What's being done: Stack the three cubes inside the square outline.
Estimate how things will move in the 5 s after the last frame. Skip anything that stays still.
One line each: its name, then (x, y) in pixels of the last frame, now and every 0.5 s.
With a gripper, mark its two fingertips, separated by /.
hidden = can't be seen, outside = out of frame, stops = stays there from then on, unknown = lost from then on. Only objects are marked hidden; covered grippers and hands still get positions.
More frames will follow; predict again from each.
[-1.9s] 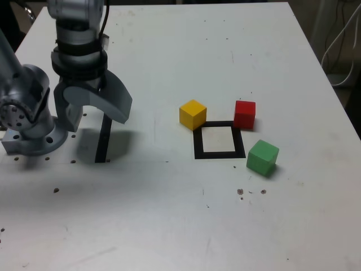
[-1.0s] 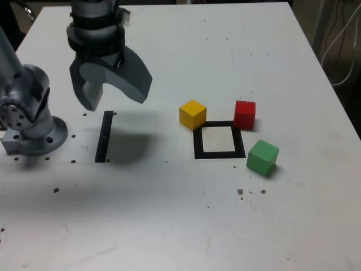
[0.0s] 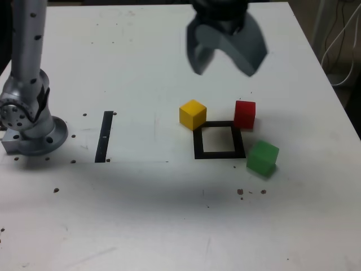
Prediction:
red cube: (245, 115) (245, 115) (245, 115) (244, 114) (242, 108) (240, 103) (230, 110) (218, 125) (219, 134) stops
gripper: (257, 87)/(209, 68) (276, 91)/(225, 76) (269, 113)/(224, 101) (264, 122)/(226, 111) (257, 124)/(238, 120) (244, 120)/(236, 119) (222, 109)/(213, 107) (217, 131)/(209, 130) (220, 145)/(210, 143) (252, 146)/(207, 140) (245, 122)/(196, 115)

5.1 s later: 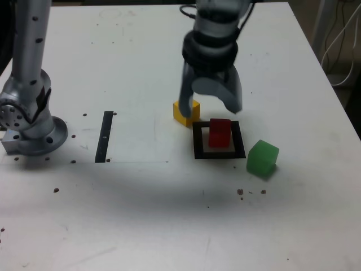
yellow cube: (187, 111) (187, 111) (187, 111) (188, 111) (188, 110) (194, 82) (213, 100) (216, 108) (219, 116) stops
gripper: (239, 116)/(191, 109) (211, 102)/(166, 92) (211, 123)/(169, 114) (195, 120)/(175, 116) (186, 115)/(177, 113) (193, 88)/(184, 86) (211, 106)/(201, 103) (218, 120)/(207, 116) (225, 125)/(207, 118) (237, 133)/(203, 120) (249, 134)/(202, 117)

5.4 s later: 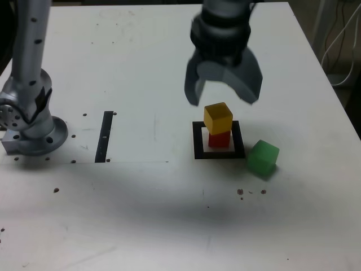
green cube: (263, 158) (263, 158) (263, 158) (263, 158) (263, 158) (262, 158) (256, 143) (245, 118) (234, 93) (224, 97) (219, 100)
gripper: (252, 110)/(200, 96) (284, 116)/(226, 98) (298, 155)/(242, 133) (293, 170)/(241, 149) (289, 173)/(244, 155) (276, 175)/(249, 165) (261, 170)/(250, 165) (266, 148)/(258, 145) (232, 104)/(224, 101) (217, 104)/(209, 101) (224, 116)/(211, 111)

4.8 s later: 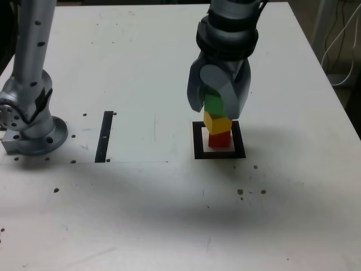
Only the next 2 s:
gripper: (218, 111)/(208, 107) (251, 126)/(208, 110) (258, 101)/(204, 86) (213, 88)/(160, 73) (161, 108)/(111, 94)

